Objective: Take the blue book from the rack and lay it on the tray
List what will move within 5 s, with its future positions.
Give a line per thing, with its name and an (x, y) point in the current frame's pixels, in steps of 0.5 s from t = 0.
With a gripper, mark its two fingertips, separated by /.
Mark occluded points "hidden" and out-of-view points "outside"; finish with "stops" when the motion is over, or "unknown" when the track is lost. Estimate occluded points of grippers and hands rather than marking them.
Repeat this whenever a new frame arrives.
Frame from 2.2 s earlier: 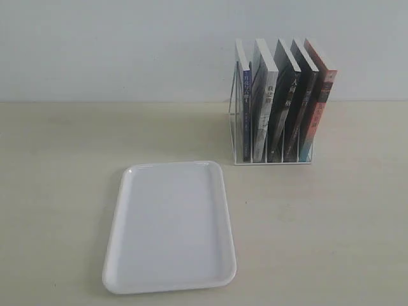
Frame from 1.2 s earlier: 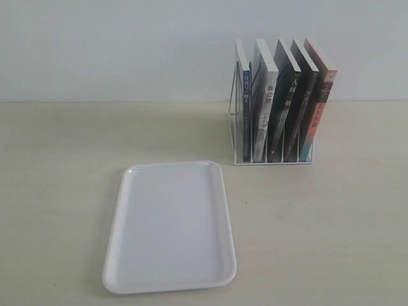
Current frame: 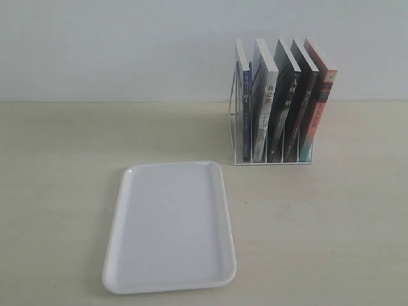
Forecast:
robot's right gripper: outside outside outside outside outside outside (328, 45)/(348, 47) (307, 54)/(327, 55) (316, 57)/(336, 56) (308, 78)/(327, 79) (312, 80)/(322, 81)

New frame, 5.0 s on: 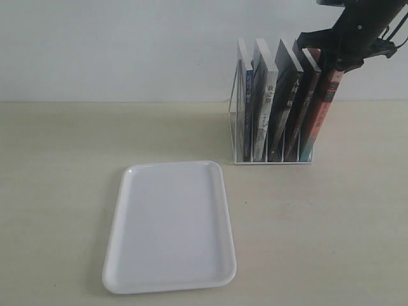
red and teal book: (317, 101) (323, 40) (325, 24) (324, 39) (320, 60) (316, 89) (313, 98) stops
black book with white lettering: (282, 100) (282, 100) (282, 100) (282, 100) (282, 100) (282, 100) (282, 100) (282, 100) (282, 100) (283, 99) (288, 76)
robot's right gripper: (312, 80)/(322, 81) (327, 18)/(338, 19) outside outside (320, 32)/(331, 33) (312, 63)/(322, 63) (304, 67)/(321, 69) (299, 5)/(321, 9) (277, 39)/(297, 41) (273, 72)/(286, 73) (287, 36)/(293, 37)

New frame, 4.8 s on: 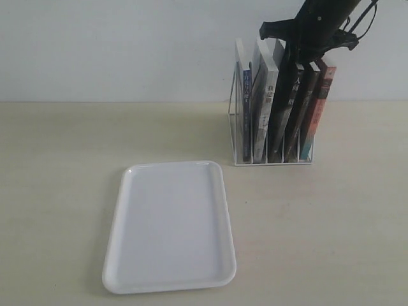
black book with white lettering: (284, 99) (294, 41) (295, 43) (291, 67) (286, 91) (284, 101) stops
robot's right gripper: (279, 69)/(284, 69) outside outside (291, 30)/(297, 30) (281, 70)/(287, 70) (273, 66)/(293, 67) (247, 10)/(270, 12) (239, 47)/(260, 46) (228, 64)/(249, 64) (226, 83)/(246, 84) (237, 86)/(243, 86)

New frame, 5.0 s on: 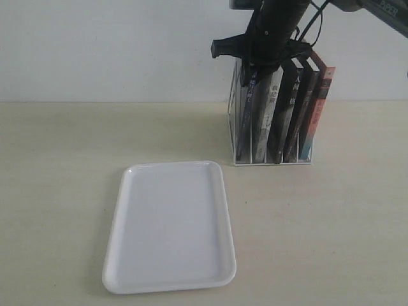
blue book with orange moon: (245, 102) (250, 42) (251, 36) (217, 58) (183, 80) (156, 104) (155, 136) (105, 163) (150, 183) (151, 186) (156, 184)
robot's right gripper: (237, 86)/(243, 86) (251, 9)/(259, 10) outside outside outside (176, 106)/(177, 97) (162, 142)/(161, 131) (162, 144)/(159, 130) (182, 188)/(181, 177) (181, 187)/(180, 178) (190, 197)/(189, 188)

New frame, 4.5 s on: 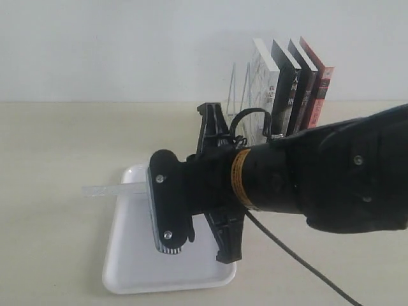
blue book with orange moon: (151, 186) (156, 184) (161, 182) (165, 207) (168, 226) stops
robot's right gripper: (181, 187)/(180, 178) (190, 197)/(189, 188) (189, 200)/(189, 168) (183, 134)/(201, 101) outside outside outside outside outside outside outside

